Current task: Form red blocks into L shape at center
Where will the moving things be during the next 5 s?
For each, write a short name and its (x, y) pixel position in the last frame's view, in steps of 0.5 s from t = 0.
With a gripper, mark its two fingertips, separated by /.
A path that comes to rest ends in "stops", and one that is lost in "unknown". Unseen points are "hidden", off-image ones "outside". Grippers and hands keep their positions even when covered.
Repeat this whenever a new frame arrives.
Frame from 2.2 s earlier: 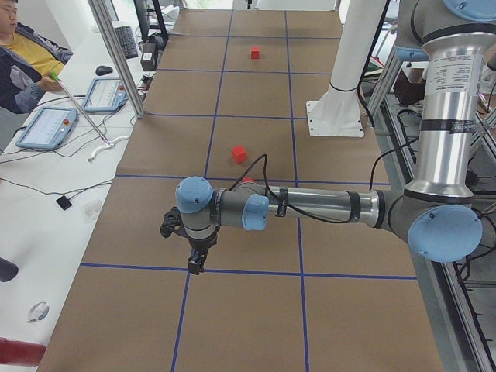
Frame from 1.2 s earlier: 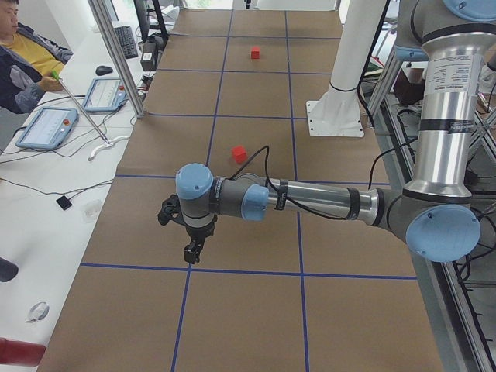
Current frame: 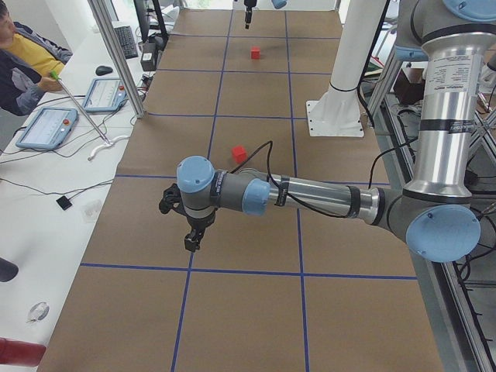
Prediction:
red block: (255, 53) (255, 53) (255, 53) (250, 55) (241, 58) (240, 70) (243, 87) (245, 100) (245, 106) (246, 112) (247, 113)
robot's right gripper: (247, 29)/(247, 23) (253, 47)/(253, 40) (255, 52)/(255, 44) (256, 54)/(256, 49) (247, 58)/(246, 54) (237, 70)/(236, 66) (242, 89)/(242, 83) (245, 106)/(245, 100) (245, 113)/(245, 106) stops

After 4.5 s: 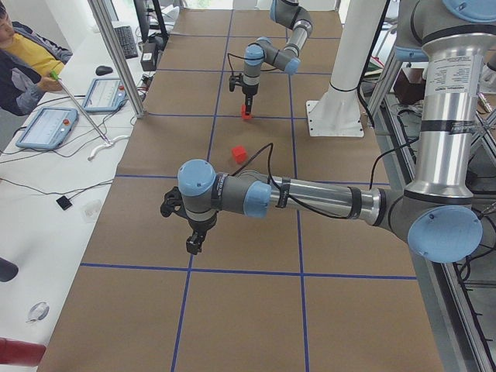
robot's left gripper: (199, 249)/(212, 225) (199, 249)/(212, 225) (199, 249)/(212, 225) (199, 249)/(212, 225) (199, 249)/(212, 225) (194, 244)/(208, 221) (174, 218)/(191, 198) (185, 181)/(195, 161) (218, 153)/(222, 135) (239, 158)/(236, 143) (245, 159)/(241, 146)
robot's right gripper: (245, 114)/(246, 107) (246, 114)/(247, 108) (247, 115)/(248, 108) (248, 115)/(248, 109) (248, 116)/(249, 105) (236, 104)/(238, 94) (214, 62)/(216, 53) (216, 22)/(215, 15) (237, 7)/(235, 1) (247, 7)/(245, 1) (248, 8)/(246, 2)

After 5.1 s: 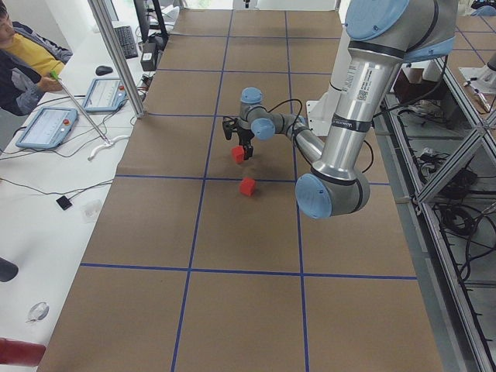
red block: (239, 154) (239, 156) (234, 148) (225, 124) (225, 110) (229, 107) (232, 109) (234, 111) stops
robot's left gripper: (246, 160)/(241, 147) (245, 162)/(241, 151) (239, 155)/(238, 147) (226, 129)/(228, 122) (227, 113)/(229, 107) (233, 113)/(235, 107) (235, 114)/(236, 108) (238, 115)/(238, 109) stops

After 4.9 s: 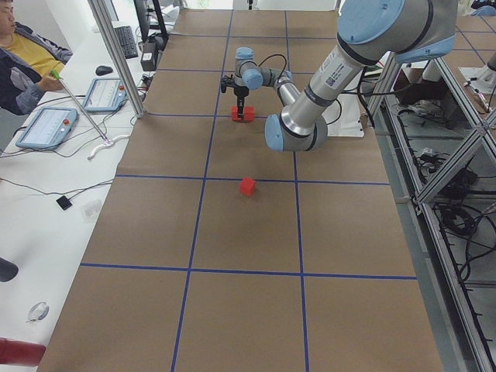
robot's left gripper: (240, 118)/(240, 111) (241, 117)/(241, 111) (241, 117)/(241, 111) (241, 118)/(241, 112) (241, 120)/(242, 110) (240, 113)/(242, 102) (230, 136)/(236, 124) (231, 179)/(240, 165) (236, 190)/(243, 174) (237, 189)/(244, 173) (239, 189)/(247, 174)

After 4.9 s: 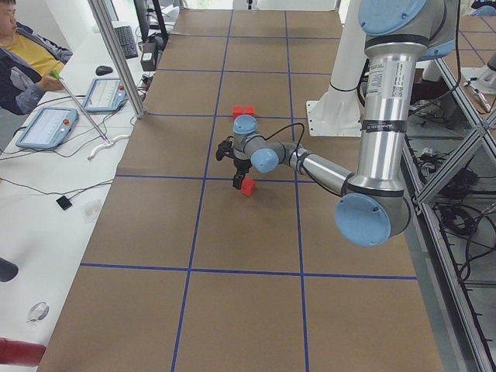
red block: (247, 186) (247, 186) (247, 186) (247, 186) (247, 186) (239, 162) (232, 140) (227, 133) (223, 126) (225, 124) (230, 121)
robot's left gripper: (239, 189)/(247, 174) (240, 192)/(250, 177) (241, 193)/(251, 179) (244, 193)/(252, 178) (245, 192)/(252, 180) (244, 176)/(250, 167) (228, 138)/(235, 130) (220, 126)/(228, 119) (215, 127)/(226, 124) (222, 125)/(233, 124) (224, 121)/(235, 121)

